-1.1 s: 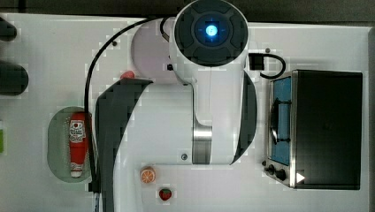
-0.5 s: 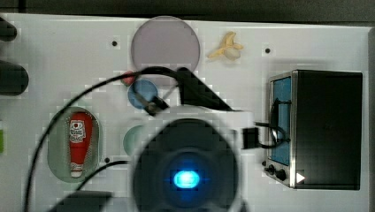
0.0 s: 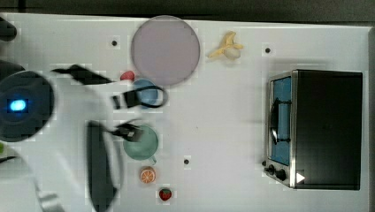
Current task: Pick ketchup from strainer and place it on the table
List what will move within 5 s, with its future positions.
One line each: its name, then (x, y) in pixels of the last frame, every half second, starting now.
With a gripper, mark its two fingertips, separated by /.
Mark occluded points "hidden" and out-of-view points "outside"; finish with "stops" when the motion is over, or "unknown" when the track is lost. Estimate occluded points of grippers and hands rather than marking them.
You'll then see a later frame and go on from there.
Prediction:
red ketchup bottle: hidden (79, 142) (79, 142) (79, 142) (79, 142) (75, 141) (64, 145) (58, 144) (95, 125) hidden hidden
robot gripper: (76, 149)/(124, 139) (24, 165)/(63, 156) (24, 161)/(56, 155) (56, 145)/(87, 145) (68, 141)/(90, 142) (66, 141)/(85, 142) (54, 144)/(73, 147) (47, 144)/(68, 147) (82, 126)/(105, 127) (150, 110)/(172, 111) (203, 114)/(224, 114)

